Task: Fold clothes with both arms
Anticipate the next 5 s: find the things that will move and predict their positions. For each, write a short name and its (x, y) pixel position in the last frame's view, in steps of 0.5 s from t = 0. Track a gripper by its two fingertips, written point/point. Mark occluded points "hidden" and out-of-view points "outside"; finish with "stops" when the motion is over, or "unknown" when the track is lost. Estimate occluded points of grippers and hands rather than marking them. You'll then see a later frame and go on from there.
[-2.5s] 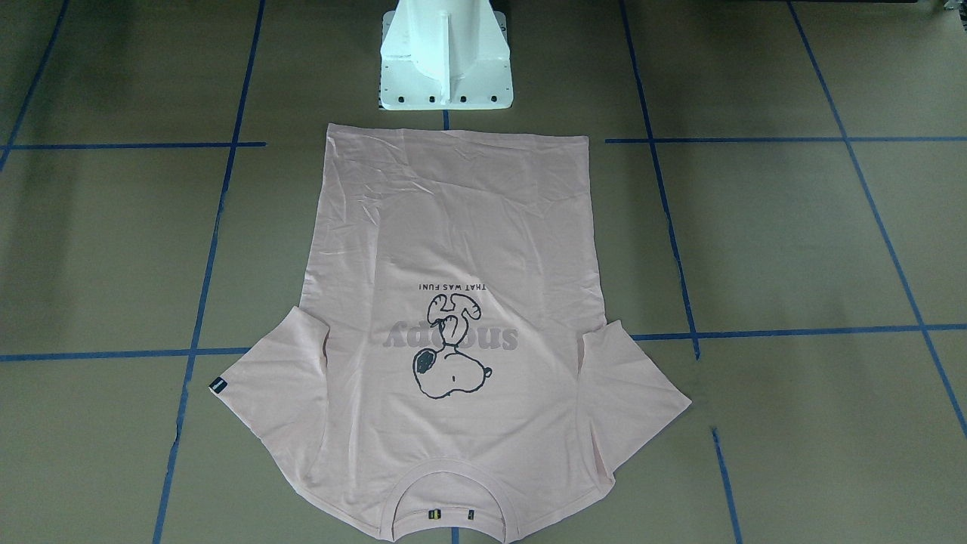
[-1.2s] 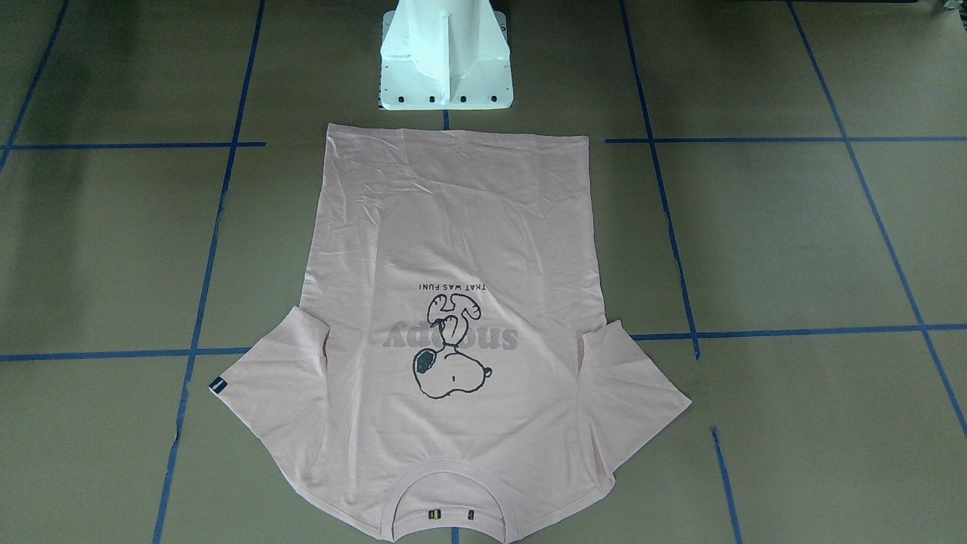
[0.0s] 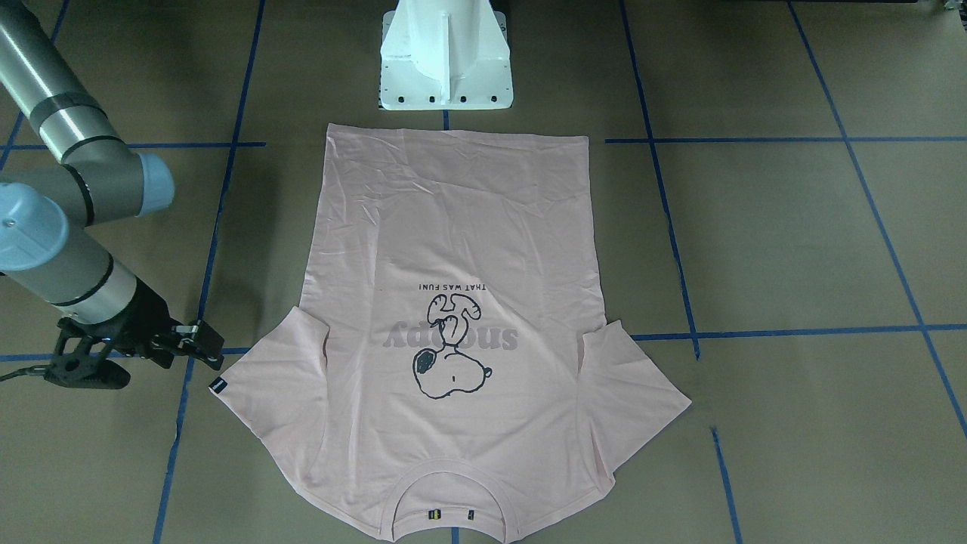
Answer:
robot's left gripper: outside outside outside outside outside outside outside outside outside/(940, 144) (885, 262)/(836, 250) (779, 345)/(731, 344)
robot's right gripper: (217, 364)/(168, 364) (245, 386)/(205, 383) (233, 392)/(196, 387) (230, 393)/(196, 388) (224, 392)/(206, 390) (237, 389)/(236, 389) (309, 388)/(308, 388) (354, 406)/(353, 406) (372, 409)/(346, 407) (356, 350)/(300, 351) (279, 313)/(226, 314)

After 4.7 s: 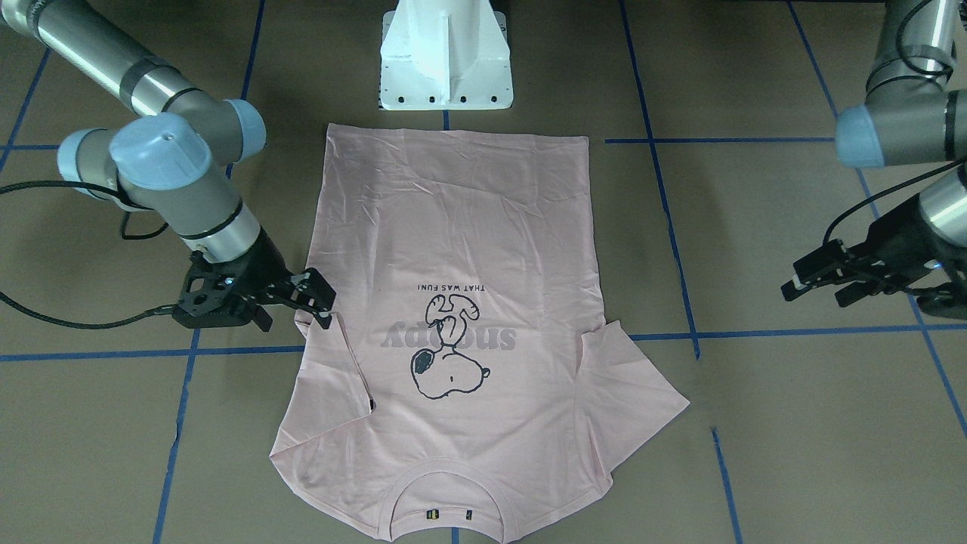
robot's left gripper: (837, 305)/(786, 298) (737, 364)/(690, 364) (699, 391)/(658, 392) (700, 400)/(664, 402) (696, 405)/(668, 407) (685, 407)/(670, 408) (650, 398)/(650, 398) (560, 376)/(560, 376) (541, 400)/(540, 400) (538, 408)/(528, 409) (537, 353)/(496, 354)
robot's right gripper: (327, 327)/(272, 330) (256, 304)/(204, 305) (237, 295)/(186, 295) (234, 293)/(183, 292) (233, 294)/(182, 294) (233, 294)/(182, 294) (237, 296)/(185, 296) (239, 303)/(189, 306) (240, 307)/(192, 313) (246, 302)/(200, 310) (271, 292)/(227, 298)

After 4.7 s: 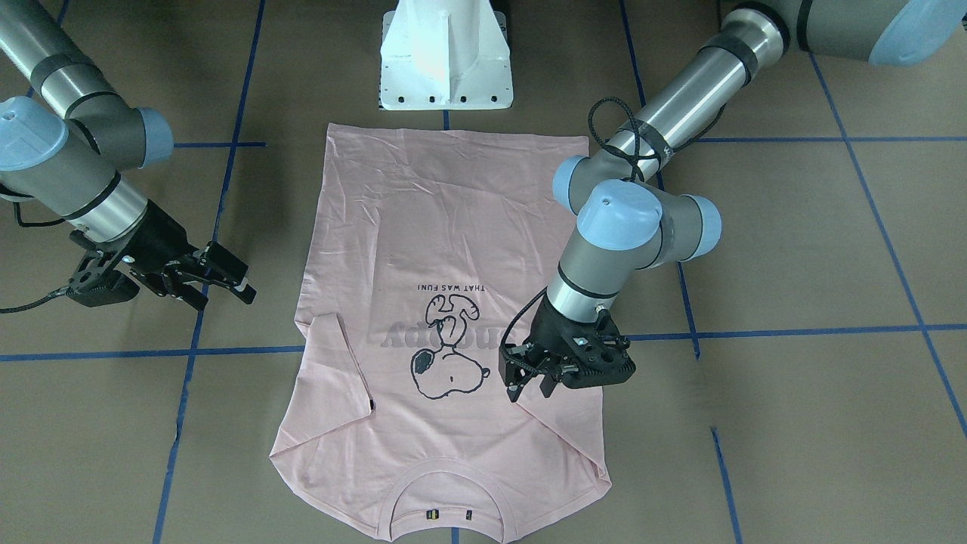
robot's left gripper: (541, 396)/(512, 400) (537, 322)/(497, 320) (543, 298)/(504, 294) (544, 297)/(505, 293) (543, 297)/(505, 293) (543, 297)/(504, 293) (543, 296)/(504, 292) (544, 296)/(505, 292) (544, 295)/(504, 292) (541, 258)/(505, 257) (551, 181)/(516, 185)
robot's right gripper: (252, 301)/(208, 308) (299, 261)/(259, 264) (354, 184)/(317, 183) (360, 147)/(328, 138) (353, 136)/(328, 126) (343, 138)/(318, 127) (344, 136)/(323, 127) (344, 131)/(328, 125) (336, 127)/(336, 127) (338, 120)/(338, 120) (339, 117)/(339, 117)

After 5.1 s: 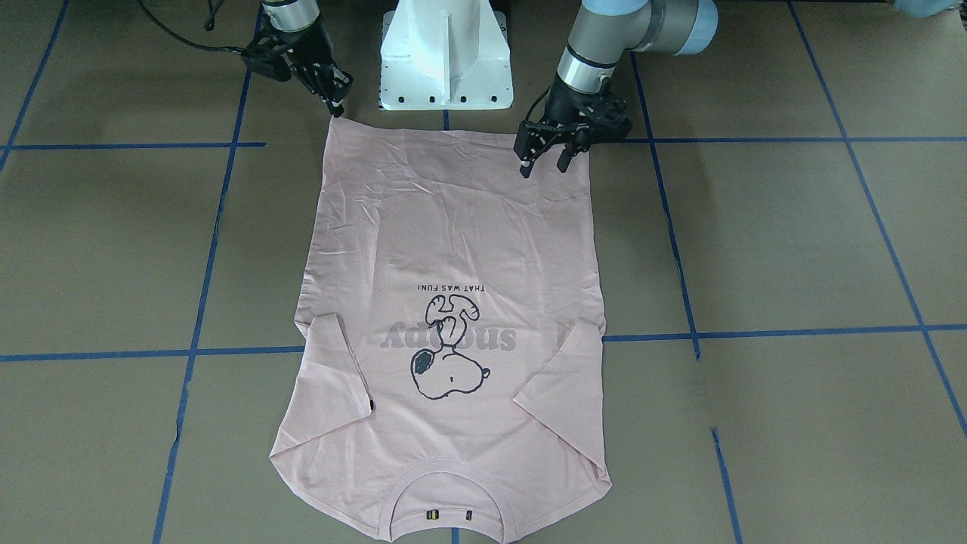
pink Snoopy T-shirt: (450, 334) (450, 334) (450, 334) (450, 334) (450, 334) (450, 334) (450, 327) (449, 312) (449, 306) (451, 329) (452, 346)
robot's left gripper: (567, 169)/(533, 174) (598, 150)/(568, 159) (597, 144)/(570, 153) (595, 144)/(570, 152) (591, 143)/(571, 150) (584, 147)/(578, 148) (571, 131)/(570, 131) (556, 89)/(555, 89) (559, 109)/(557, 109) (568, 188)/(567, 189) (601, 285)/(600, 286)
robot's right gripper: (339, 117)/(339, 116) (339, 116)/(339, 116) (340, 116)/(340, 116) (340, 115)/(340, 115) (340, 115)/(340, 115) (341, 115)/(341, 114) (337, 110)/(337, 110) (312, 91)/(312, 90) (313, 126)/(313, 126) (317, 234)/(316, 234) (277, 323)/(277, 323)

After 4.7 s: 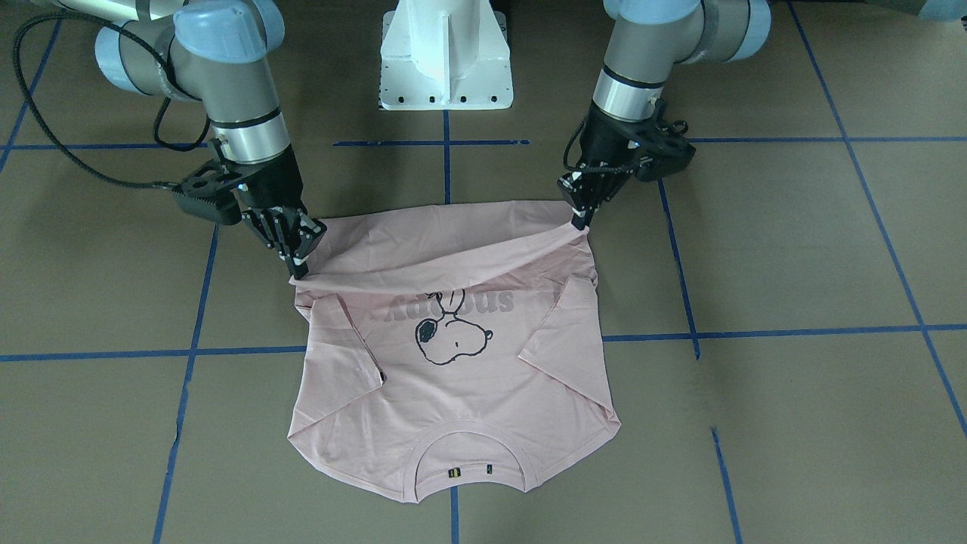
pink Snoopy T-shirt: (452, 338) (453, 352) (454, 359) (454, 363) stops
robot's left gripper: (579, 229)/(577, 229) (611, 315)/(610, 316) (616, 360)/(615, 361) (622, 390)/(620, 390) (628, 398)/(627, 399) (628, 401)/(627, 402) (626, 407)/(622, 409) (632, 412)/(615, 421) (633, 405)/(616, 413) (647, 398)/(630, 406) (656, 395)/(640, 403)
robot's right gripper: (302, 274)/(302, 274) (273, 357)/(273, 357) (288, 407)/(287, 407) (290, 435)/(289, 435) (286, 445)/(286, 444) (293, 441)/(292, 441) (296, 435)/(294, 435) (291, 442)/(274, 435) (285, 391)/(263, 384) (306, 310)/(279, 301) (307, 285)/(279, 275)

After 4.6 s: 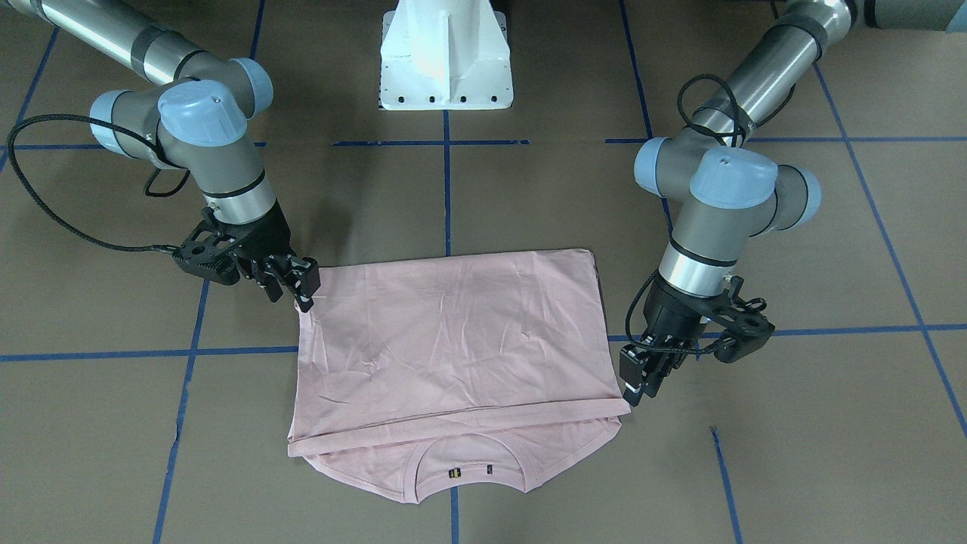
pink Snoopy T-shirt: (455, 369) (455, 369) (455, 369) (448, 359) (419, 316) (389, 269) (362, 219) (357, 209) stops
robot's left gripper: (648, 398)/(631, 406) (659, 394)/(643, 402) (670, 384)/(654, 392) (669, 382)/(654, 390) (667, 379)/(652, 386) (636, 356)/(620, 363) (595, 303)/(577, 308) (533, 214)/(513, 220) (531, 185)/(506, 196) (523, 183)/(499, 194) (519, 192)/(499, 202)
robot's right gripper: (308, 304)/(281, 295) (310, 282)/(283, 272) (313, 279)/(289, 270) (303, 274)/(302, 274) (296, 239)/(295, 238) (294, 121)/(294, 121) (296, 54)/(293, 53) (305, 95)/(278, 86) (301, 162)/(262, 149) (302, 172)/(264, 159) (300, 175)/(262, 161)

